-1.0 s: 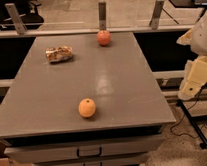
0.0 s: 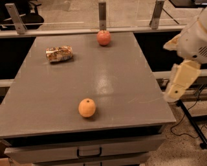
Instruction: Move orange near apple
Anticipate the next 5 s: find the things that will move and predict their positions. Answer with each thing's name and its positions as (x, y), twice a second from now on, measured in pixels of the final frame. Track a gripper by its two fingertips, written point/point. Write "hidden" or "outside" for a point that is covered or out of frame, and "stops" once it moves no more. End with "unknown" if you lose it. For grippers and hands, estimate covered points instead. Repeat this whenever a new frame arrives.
orange: (87, 108) (87, 108) (87, 108) (87, 108) (87, 108) (87, 107) (87, 106) (90, 101) (106, 85) (109, 82) (118, 72)
robot gripper: (164, 47)/(167, 100) (137, 54)/(142, 106) (133, 55)/(137, 107) (114, 62)/(116, 115) (99, 69)/(101, 121) (89, 78)/(90, 122) (82, 93)/(81, 116) (85, 92)/(84, 110) (101, 77)/(98, 93) (104, 73)/(101, 89) (114, 63)/(110, 79)

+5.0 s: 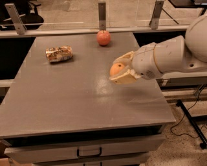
orange: (118, 72) (128, 50) (131, 39) (130, 34) (124, 30) (119, 29) (118, 35) (116, 38) (115, 41) (112, 43) (111, 44)
robot gripper: (114, 63)/(110, 79) (124, 41)/(120, 56) (128, 30)/(122, 45) (127, 26)/(121, 41) (122, 22)/(116, 36) (118, 22)/(112, 34) (117, 28)/(111, 39) (115, 33)/(109, 42) (114, 35)/(108, 43) (114, 34)/(104, 47) (121, 28)/(101, 54)

